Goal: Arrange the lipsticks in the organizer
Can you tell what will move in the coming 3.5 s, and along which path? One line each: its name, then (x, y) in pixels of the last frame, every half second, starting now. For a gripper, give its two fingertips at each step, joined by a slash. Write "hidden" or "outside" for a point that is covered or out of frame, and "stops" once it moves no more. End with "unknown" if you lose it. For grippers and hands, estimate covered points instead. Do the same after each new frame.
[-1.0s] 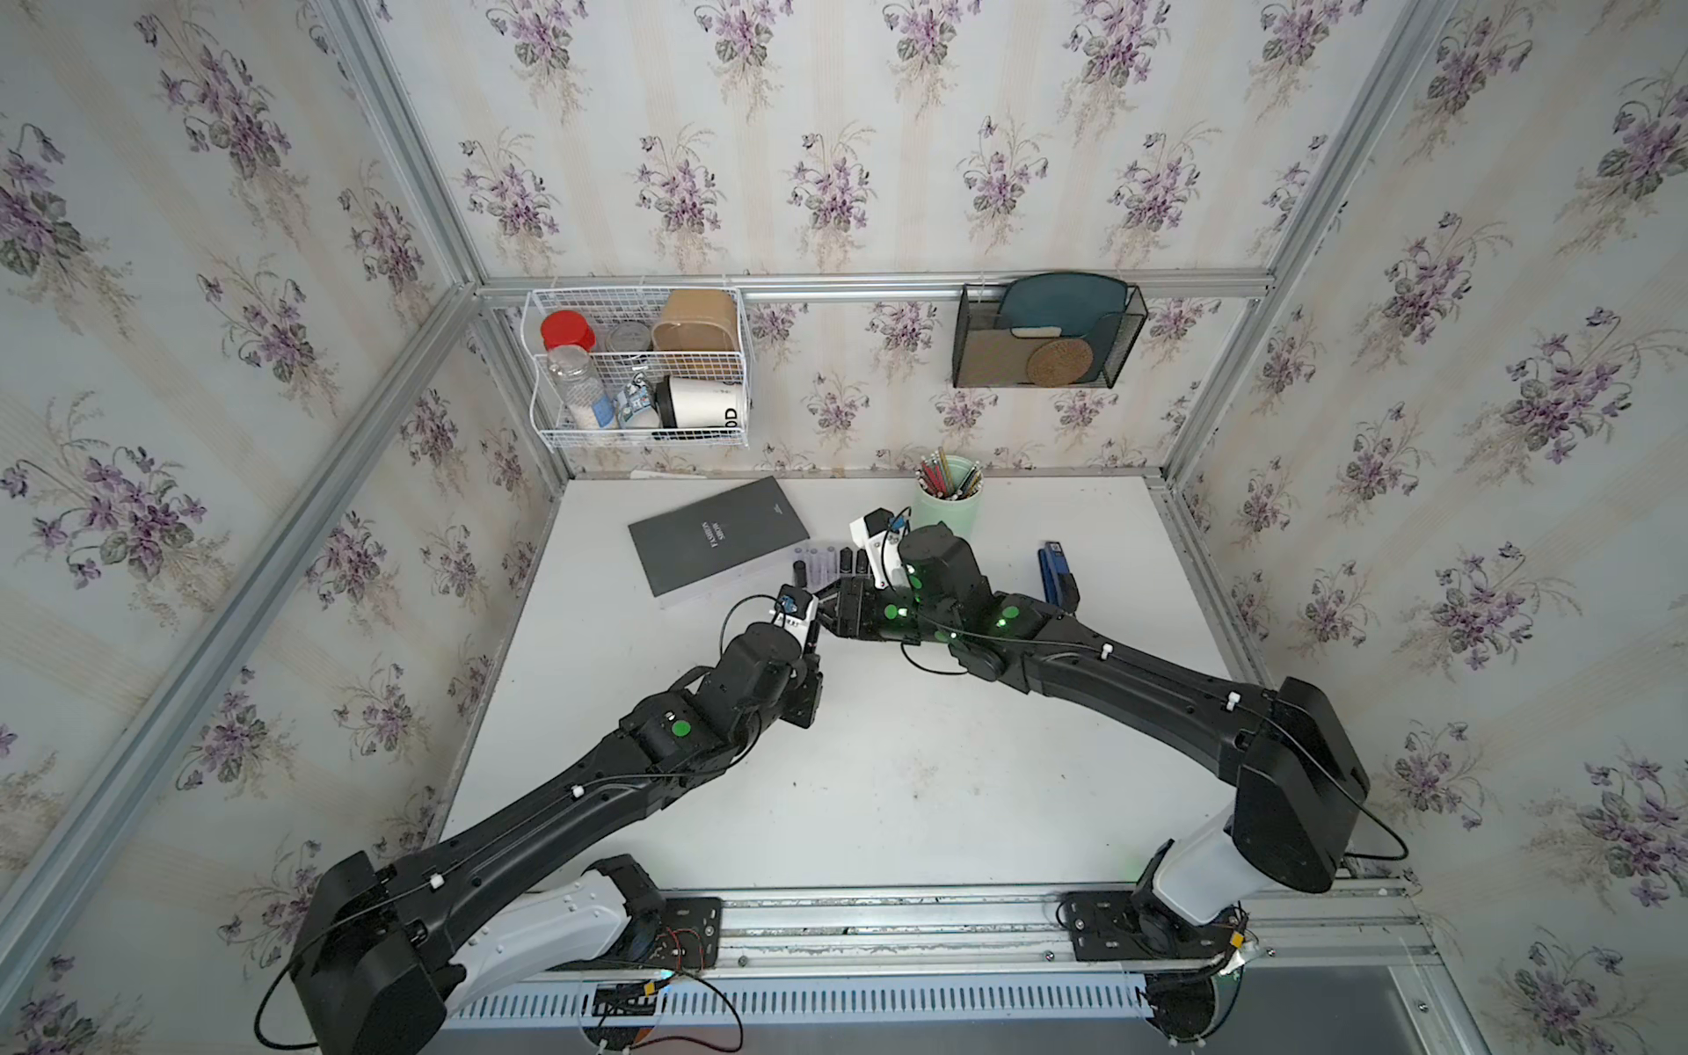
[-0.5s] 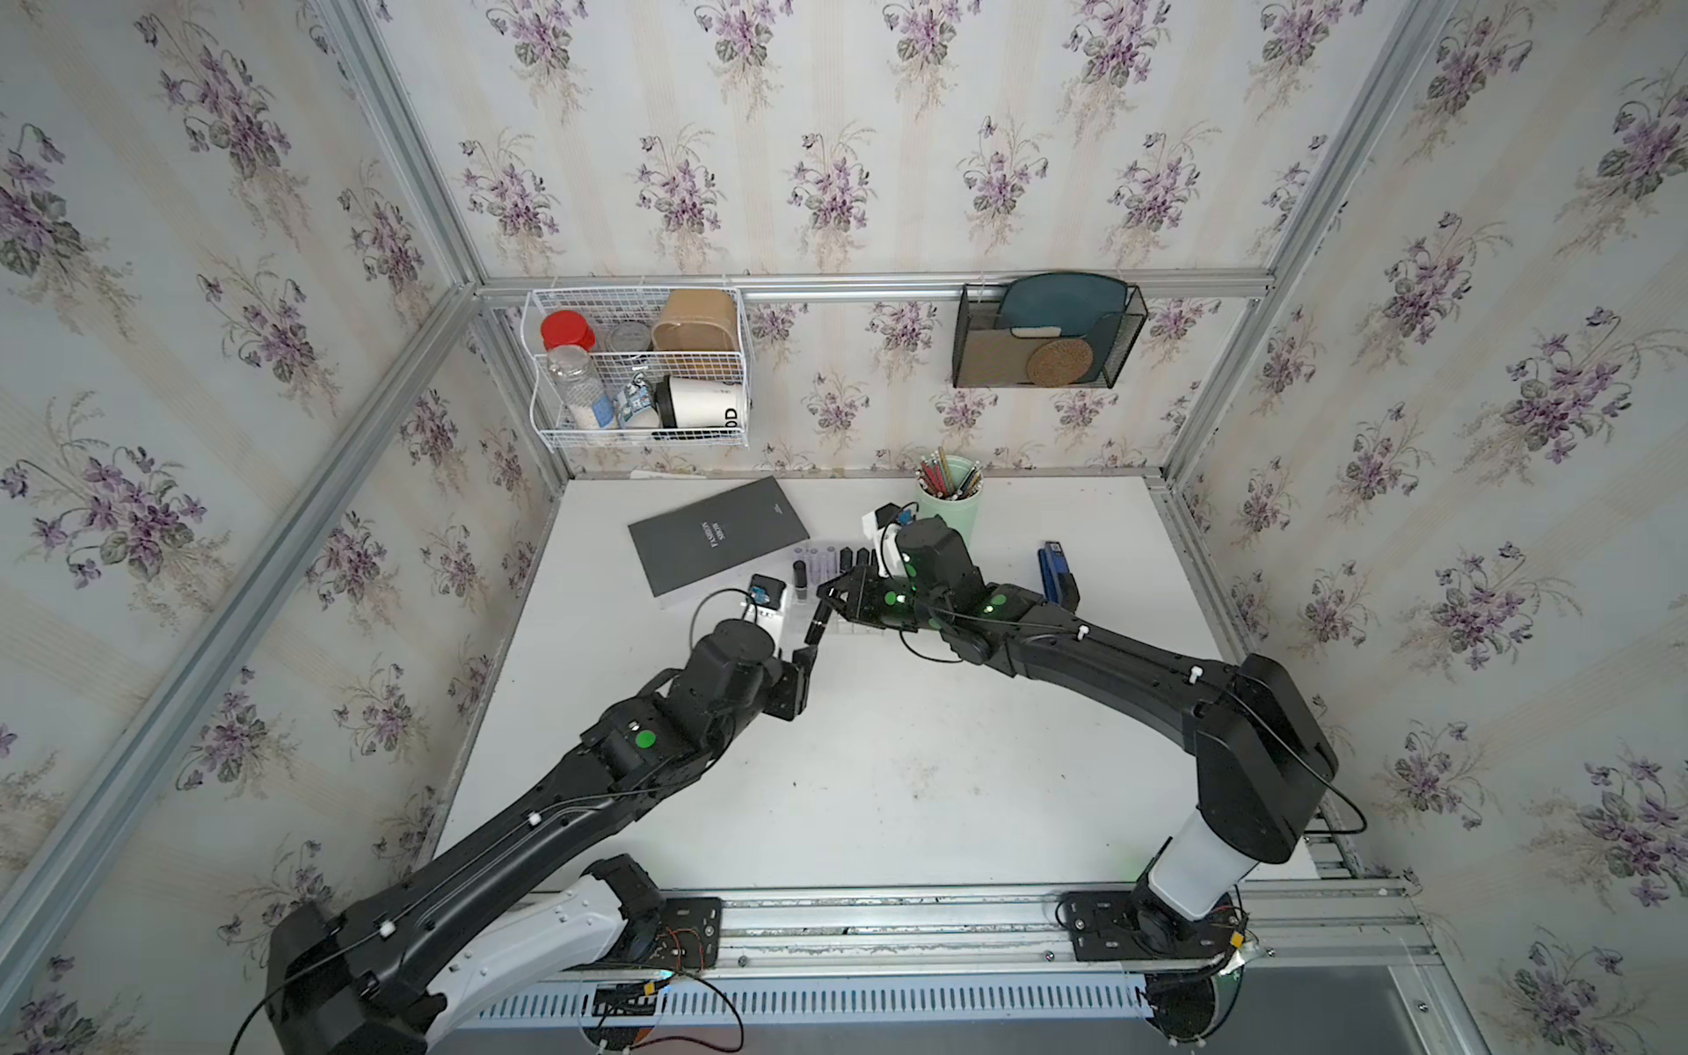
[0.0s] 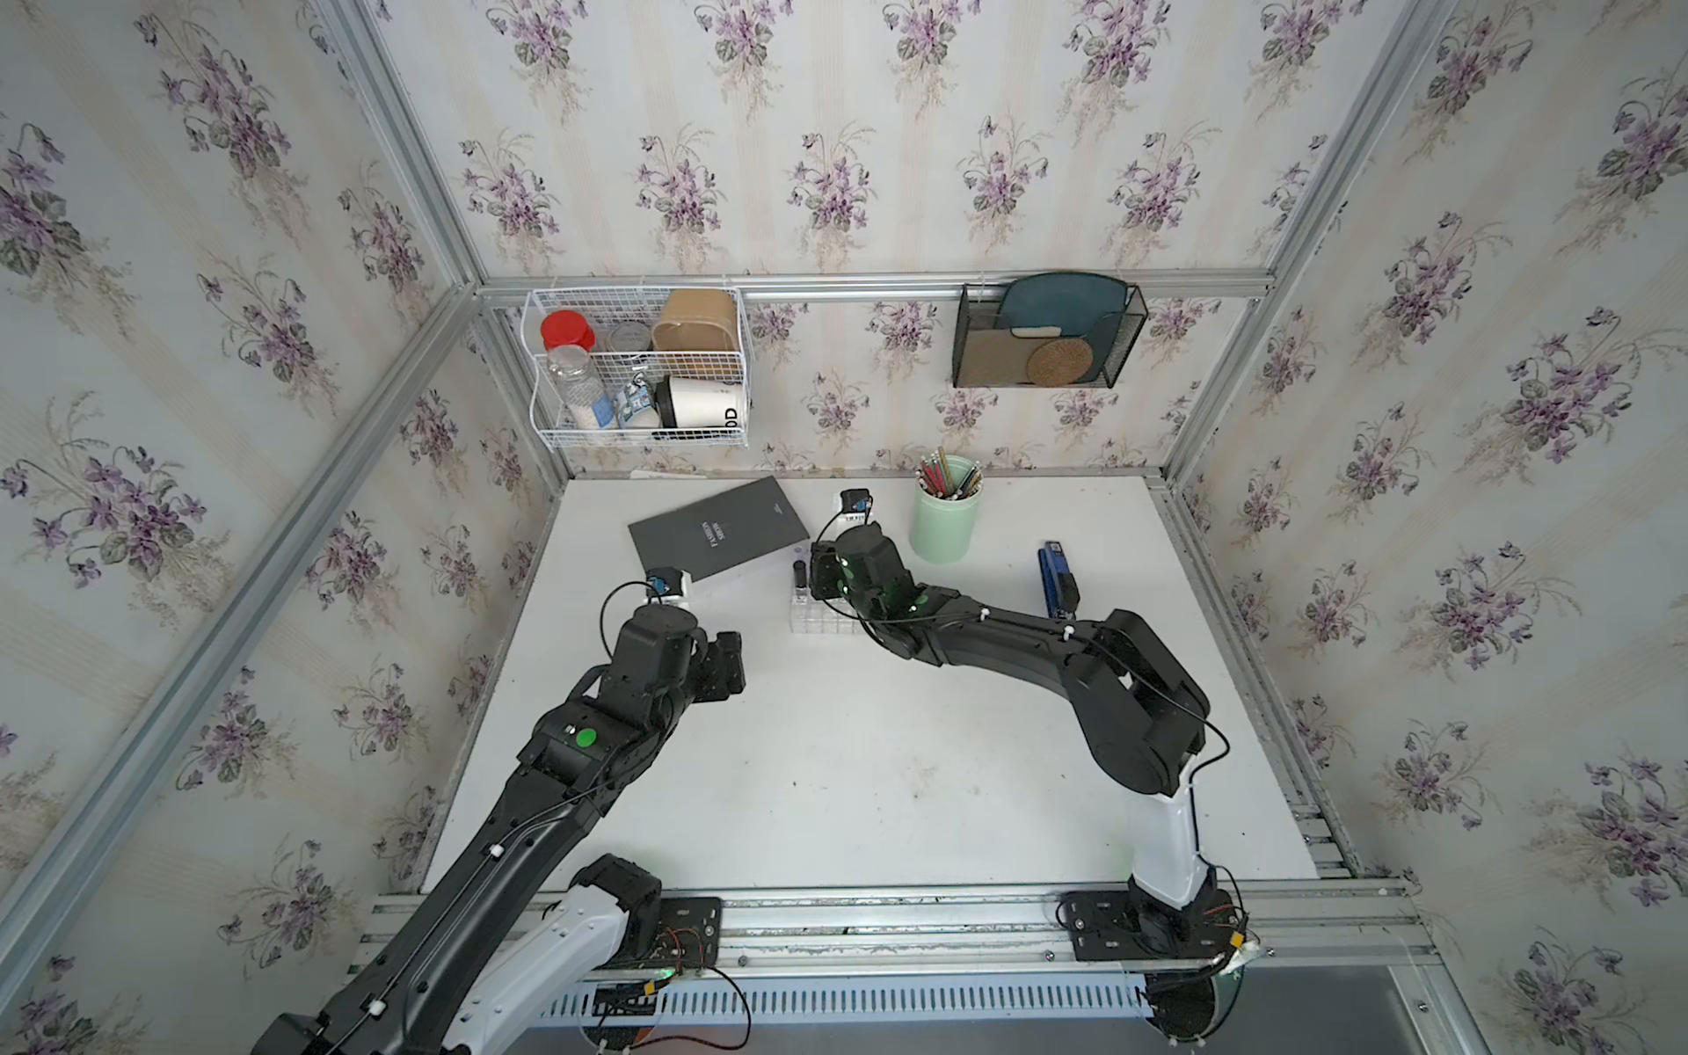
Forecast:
robot's left gripper: (680, 644)/(738, 639) (676, 651)/(732, 644) (681, 652)/(735, 646) (679, 652)/(733, 646) (618, 633)/(669, 622) (569, 641)/(620, 622) (620, 612)/(676, 604) (621, 616)/(676, 608)
robot's right gripper: (815, 546)/(827, 545) (814, 545)/(826, 543) (813, 553)/(824, 551) (803, 544)/(833, 540) (970, 550)/(1019, 557) (1104, 611)/(1155, 625) (1090, 606)/(1153, 619) (1088, 597)/(1155, 611)

